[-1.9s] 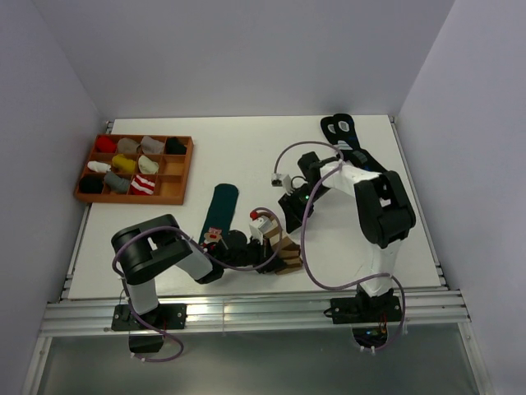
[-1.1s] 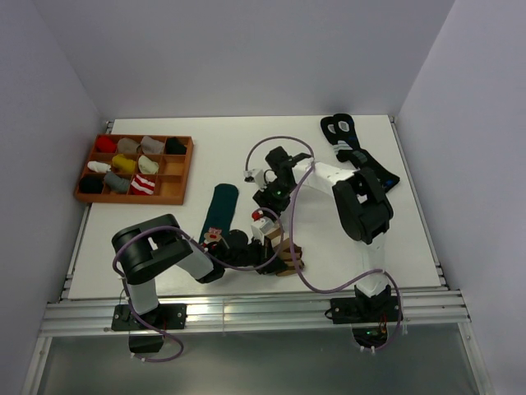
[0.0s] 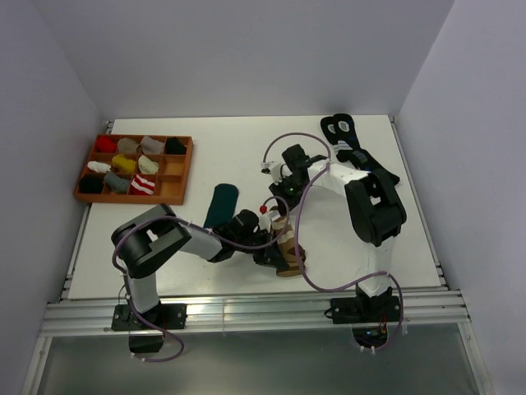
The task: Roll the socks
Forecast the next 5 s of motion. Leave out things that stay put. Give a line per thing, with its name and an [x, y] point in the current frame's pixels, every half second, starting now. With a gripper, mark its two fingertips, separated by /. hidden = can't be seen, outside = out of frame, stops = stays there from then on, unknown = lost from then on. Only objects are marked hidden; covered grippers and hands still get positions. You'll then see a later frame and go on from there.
robot's left gripper: [287, 268]/[287, 268] [288, 268]/[288, 268] [287, 268]/[287, 268] [287, 268]/[287, 268] [288, 267]/[288, 267] [287, 267]/[287, 267] [281, 262]/[284, 261] [266, 243]/[270, 241] [268, 247]/[274, 248] [276, 238]/[285, 243] [282, 245]/[289, 251]
robot's right gripper: [281, 213]/[283, 211] [289, 207]/[297, 200] [307, 221]/[311, 211] [307, 264]/[306, 252] [300, 275]/[297, 260] [296, 276]/[294, 263] [292, 268]/[292, 265] [294, 264]/[294, 261] [295, 258]/[295, 257] stops

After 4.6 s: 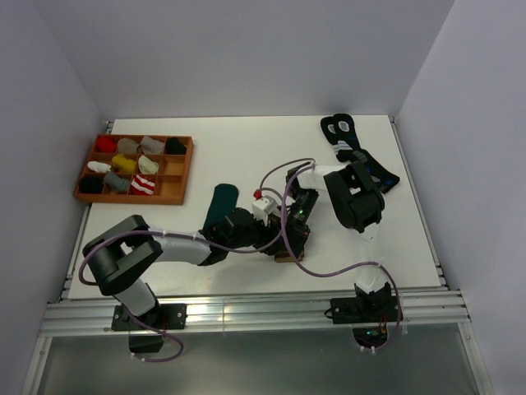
brown striped sock: [287, 239] [287, 239] [287, 239] [287, 240] [286, 244] [284, 244] [282, 244] [281, 244] [277, 240] [276, 238] [281, 242]
robot's left gripper: [280, 238]/[288, 244] [283, 246]/[290, 252] [285, 251]/[288, 254] [289, 253]/[290, 254] [289, 260]/[289, 260] [284, 259]/[284, 259] [282, 258]/[282, 258] [281, 258]/[282, 257] [277, 256]/[278, 255] [271, 244]/[272, 243] [258, 239]/[259, 239]
robot's right gripper: [294, 257]/[294, 257] [294, 258]/[294, 257] [294, 257]/[294, 257] [295, 256]/[296, 252] [305, 240]/[308, 232] [308, 255]/[308, 241] [295, 267]/[293, 250] [292, 270]/[289, 254] [286, 260]/[285, 256] [286, 257]/[285, 253] [290, 256]/[290, 253]

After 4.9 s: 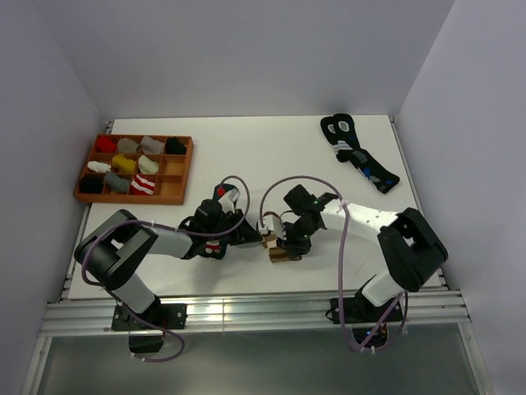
brown striped sock: [280, 241] [284, 245] [285, 246] [285, 244] [286, 244] [287, 244] [287, 244] [287, 245] [287, 249] [288, 252] [289, 254]
robot's left gripper: [260, 238]/[261, 238] [261, 243]/[262, 243] [271, 236]/[271, 236] [265, 246]/[266, 246] [269, 251]/[276, 254] [279, 237]/[288, 244] [279, 246]/[287, 253] [285, 252]/[287, 253] [286, 255]/[287, 256] [288, 263]/[289, 265] [288, 264]/[290, 265]
robot's right gripper: [290, 257]/[290, 253] [292, 260]/[292, 257] [293, 260]/[293, 257] [294, 255]/[295, 253] [294, 255]/[295, 253] [295, 254]/[296, 253] [295, 254]/[296, 253] [296, 255]/[297, 253] [295, 238]/[300, 233] [287, 223]/[292, 217] [279, 239]/[283, 232]

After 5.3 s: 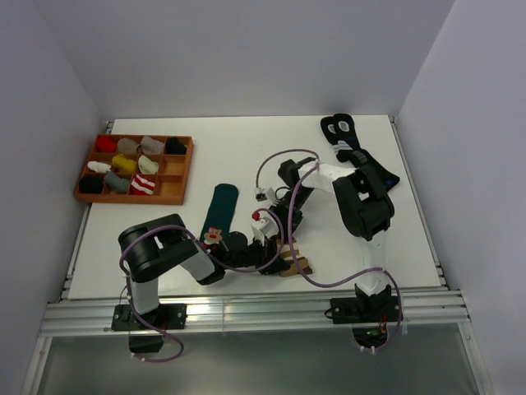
brown striped sock: [289, 256] [291, 253] [293, 250] [293, 249] [293, 248] [291, 247] [290, 246] [288, 245] [286, 244] stops
robot's left gripper: [288, 265]/[289, 266] [286, 263]/[288, 264] [289, 262]/[291, 263] [288, 261]/[289, 262] [285, 259]/[287, 259] [283, 256]/[285, 256] [282, 256]/[284, 256] [281, 255]/[283, 255] [280, 255]/[281, 255] [275, 249]/[278, 249] [267, 244]/[271, 243]
robot's right gripper: [284, 241]/[284, 240] [294, 230]/[294, 230] [291, 227]/[294, 224] [298, 219]/[302, 214] [311, 242]/[313, 230] [308, 260]/[306, 243] [301, 267]/[297, 249] [296, 265]/[292, 249] [292, 257]/[291, 254] stops

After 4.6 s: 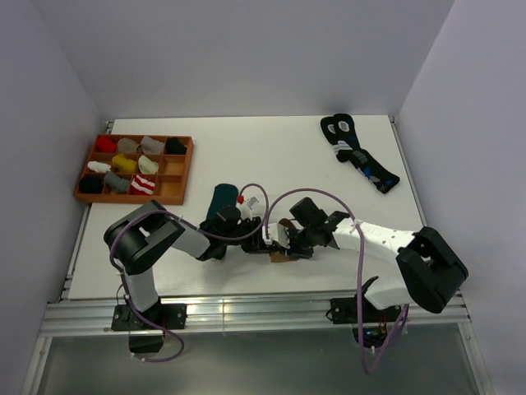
robot's left gripper: [274, 248]/[277, 247] [264, 244]/[268, 243] [261, 248]/[265, 249] [265, 236]/[274, 241] [275, 239]/[283, 245] [281, 241]/[289, 247] [288, 245]/[291, 247] stops
robot's right gripper: [291, 256]/[291, 252] [291, 256]/[291, 251] [289, 246]/[289, 243] [294, 251]/[294, 249] [295, 252]/[295, 250] [296, 253]/[296, 251] [296, 253]/[297, 251] [296, 253]/[297, 249] [299, 236]/[301, 228] [309, 241]/[311, 229] [307, 251]/[307, 234]

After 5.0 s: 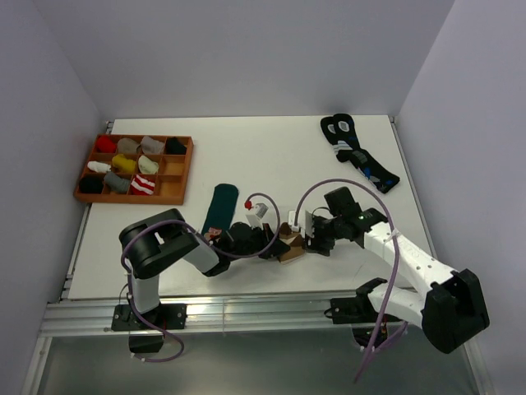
brown striped sock: [290, 244] [289, 244] [288, 244] [287, 244] [285, 243] [282, 245] [278, 247] [278, 248] [278, 248] [283, 254] [284, 255]
robot's left gripper: [288, 248]/[288, 248] [286, 248]/[286, 248] [286, 248]/[286, 248] [285, 248]/[285, 248] [283, 247]/[283, 247] [277, 247]/[279, 247] [265, 248]/[270, 247] [253, 252]/[259, 252] [253, 253]/[261, 256] [264, 240]/[274, 245] [268, 245]/[277, 250]
robot's right gripper: [307, 251]/[307, 234] [301, 257]/[300, 238] [298, 257]/[296, 237] [295, 259]/[292, 240] [291, 251]/[290, 244] [288, 254]/[287, 247] [284, 255]/[283, 249] [283, 255]/[282, 249] [282, 253]/[282, 249] [288, 260]/[289, 257] [289, 261]/[290, 258]

